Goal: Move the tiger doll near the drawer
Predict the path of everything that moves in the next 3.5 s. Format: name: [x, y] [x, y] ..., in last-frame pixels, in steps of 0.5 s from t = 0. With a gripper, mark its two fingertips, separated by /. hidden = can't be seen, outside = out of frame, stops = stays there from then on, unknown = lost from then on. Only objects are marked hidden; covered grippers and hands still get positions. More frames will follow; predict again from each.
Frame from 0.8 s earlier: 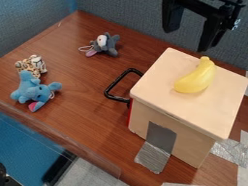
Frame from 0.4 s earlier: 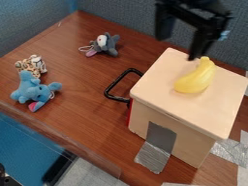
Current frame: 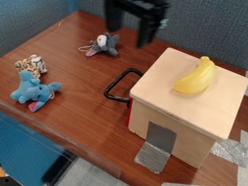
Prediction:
spotted tiger plush doll: [32, 66] [32, 66] [32, 66] [32, 66] [34, 67] [36, 67] [48, 52] [84, 47]
black robot gripper: [112, 31]/[140, 47] [54, 31]/[81, 44] [9, 34]/[36, 43] [3, 47]/[31, 54] [13, 56]/[37, 63] [23, 65]/[43, 71] [39, 50]/[56, 57] [77, 43]/[93, 51]

